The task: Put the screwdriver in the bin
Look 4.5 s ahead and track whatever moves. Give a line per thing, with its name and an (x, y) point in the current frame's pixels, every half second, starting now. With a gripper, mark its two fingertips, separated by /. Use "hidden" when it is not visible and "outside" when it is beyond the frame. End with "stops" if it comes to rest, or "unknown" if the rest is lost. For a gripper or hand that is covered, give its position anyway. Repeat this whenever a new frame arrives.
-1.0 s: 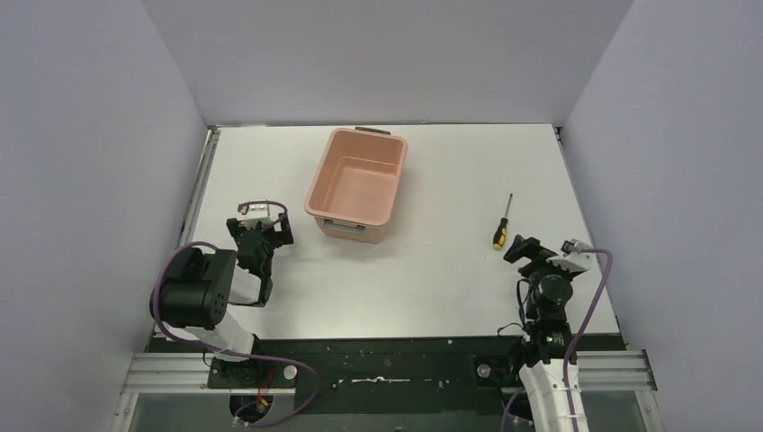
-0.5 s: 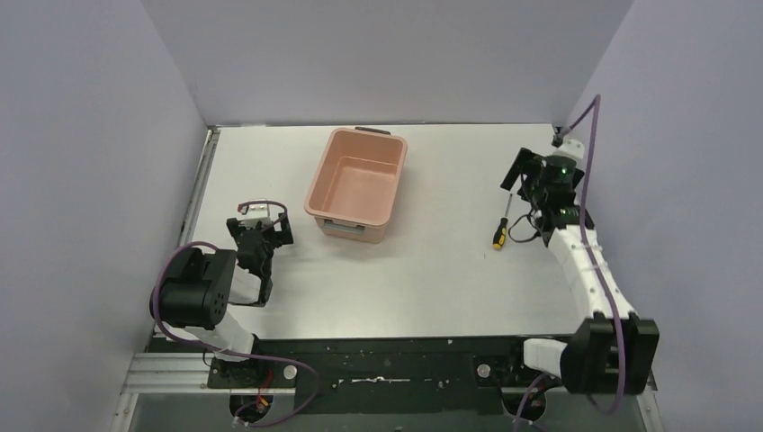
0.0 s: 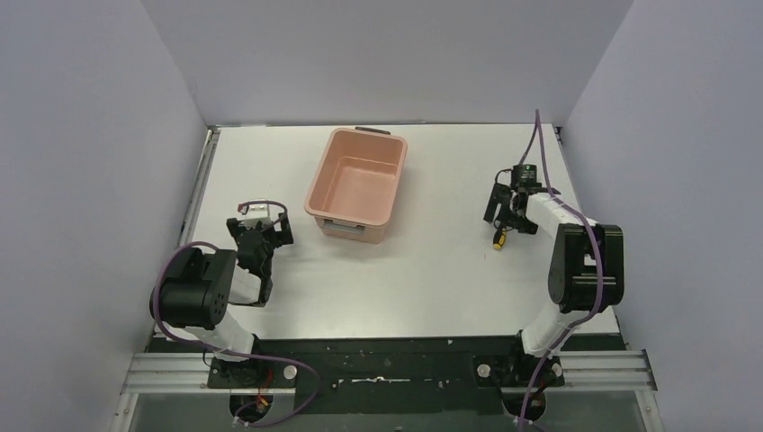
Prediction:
yellow and black screwdriver: (503, 223) (508, 211) (460, 184) (398, 152) (363, 182) (360, 197) stops
right gripper: (486, 220)/(531, 230) (499, 217)/(516, 220) (454, 193)/(464, 196) (393, 164)/(403, 167) (359, 190)/(369, 192) (352, 200)/(372, 202) (356, 180)/(407, 180) (418, 178)/(481, 175) (470, 242)/(528, 245) (473, 252)/(529, 258)

